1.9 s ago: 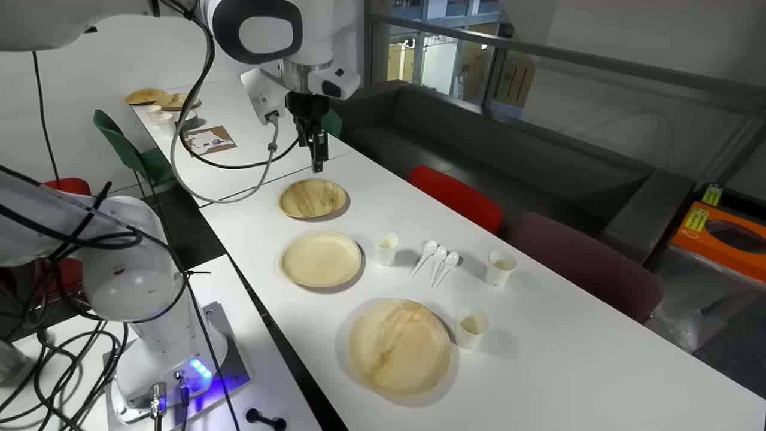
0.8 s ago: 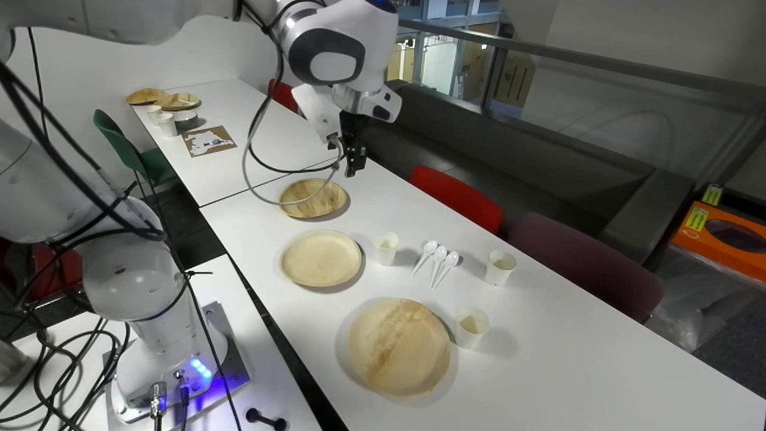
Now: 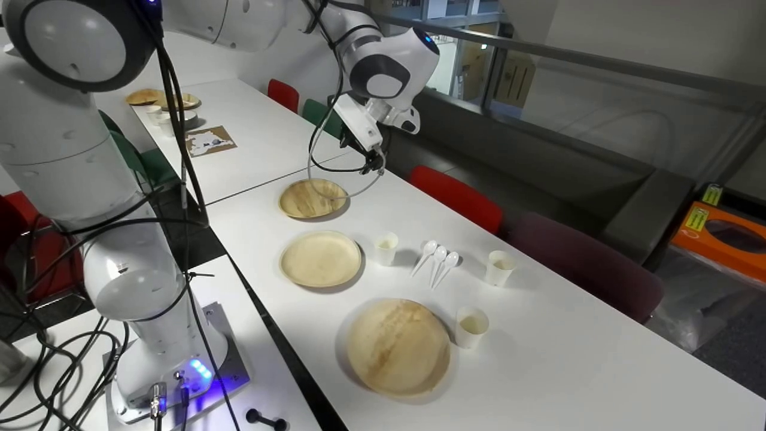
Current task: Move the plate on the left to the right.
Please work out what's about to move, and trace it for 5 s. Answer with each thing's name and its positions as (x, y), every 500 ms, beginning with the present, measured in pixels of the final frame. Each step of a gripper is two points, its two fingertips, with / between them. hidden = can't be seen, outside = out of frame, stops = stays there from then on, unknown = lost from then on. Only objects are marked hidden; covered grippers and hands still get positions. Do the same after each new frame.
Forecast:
small dark-grained wooden plate: (314, 199) (314, 199) (314, 199) (314, 199) (314, 199) (314, 199) (313, 198) (313, 197) (326, 193) (357, 201) (375, 207)
gripper: (363, 174)/(344, 150) (363, 176)/(343, 154) (356, 203)/(337, 185) (344, 216)/(327, 200) (345, 214)/(328, 199) (339, 222)/(323, 206) (334, 219)/(326, 211) (333, 211)/(332, 210) (345, 198)/(344, 197) (374, 209)/(372, 208) (392, 219)/(391, 218)

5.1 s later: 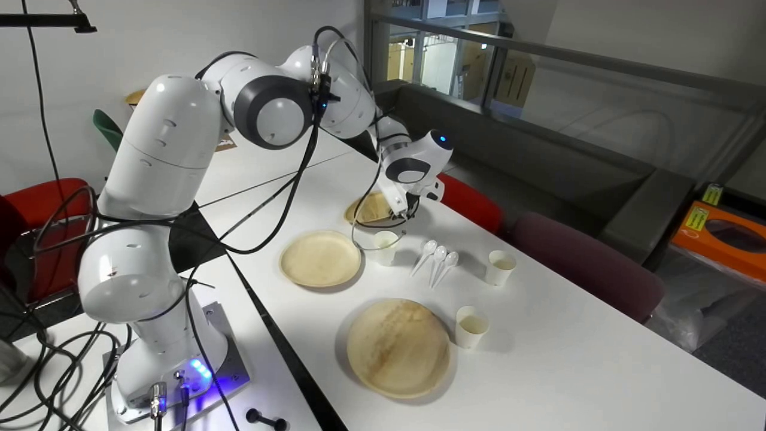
small dark-grained wooden plate: (377, 208) (380, 208) (375, 208) (372, 207) (379, 207) (388, 209) (397, 211) stops
gripper: (393, 220)/(392, 218) (395, 221)/(394, 219) (390, 221)/(389, 219) (386, 220)/(385, 218) (393, 220)/(392, 219) (403, 227)/(402, 225) (409, 228)/(409, 226) (408, 231)/(406, 226) (411, 236)/(404, 219) (404, 233)/(394, 214) (393, 232)/(380, 215)

